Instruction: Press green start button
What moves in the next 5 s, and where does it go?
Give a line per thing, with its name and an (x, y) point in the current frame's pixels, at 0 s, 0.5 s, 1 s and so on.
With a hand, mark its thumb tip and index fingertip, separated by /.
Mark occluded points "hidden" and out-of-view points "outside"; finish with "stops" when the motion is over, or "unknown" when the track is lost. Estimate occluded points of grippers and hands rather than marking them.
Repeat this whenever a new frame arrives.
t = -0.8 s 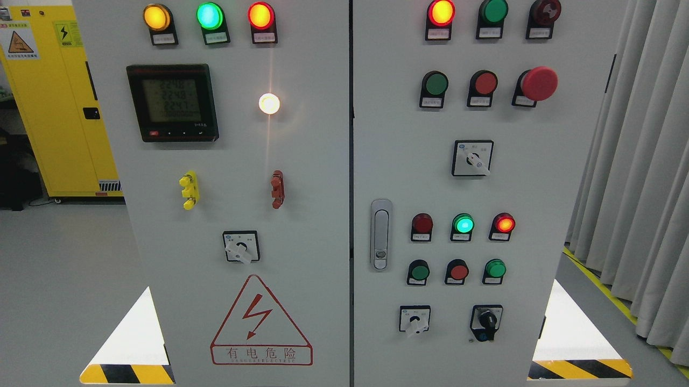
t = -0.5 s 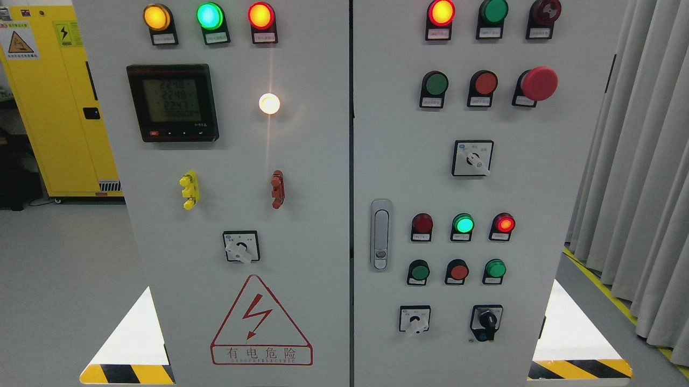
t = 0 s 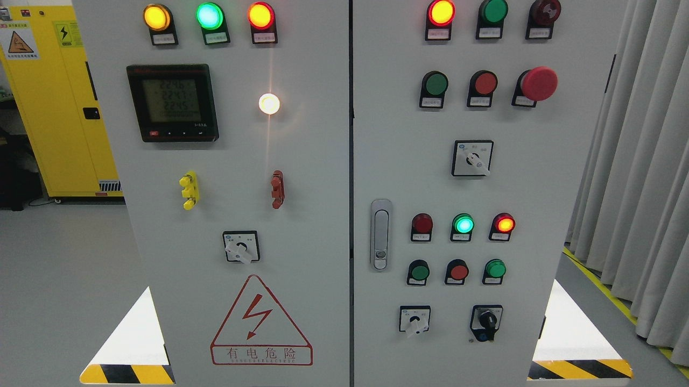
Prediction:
robot hand: outside outside outside outside outside (459, 386)/(445, 358) (452, 380)/(438, 334) (443, 371)/(431, 304) (435, 361)/(424, 287) (429, 353)/(420, 280) (427, 347)/(418, 276)

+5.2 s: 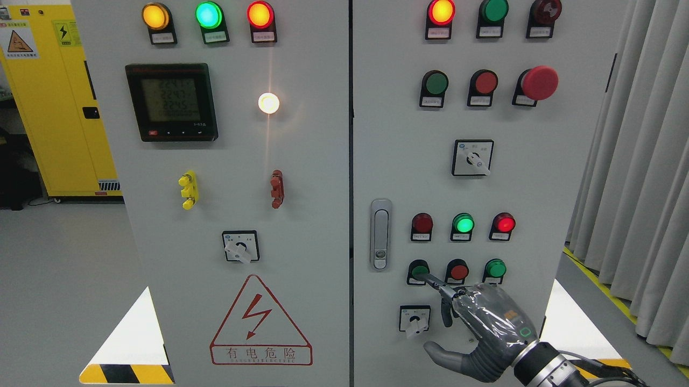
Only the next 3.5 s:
robot hand: (426, 345)/(418, 275) (425, 343)/(417, 274) (426, 340)/(416, 273) (426, 338)/(416, 273) (431, 342)/(424, 273) (431, 356)/(426, 284) (436, 375)/(429, 302) (439, 386)/(431, 313)

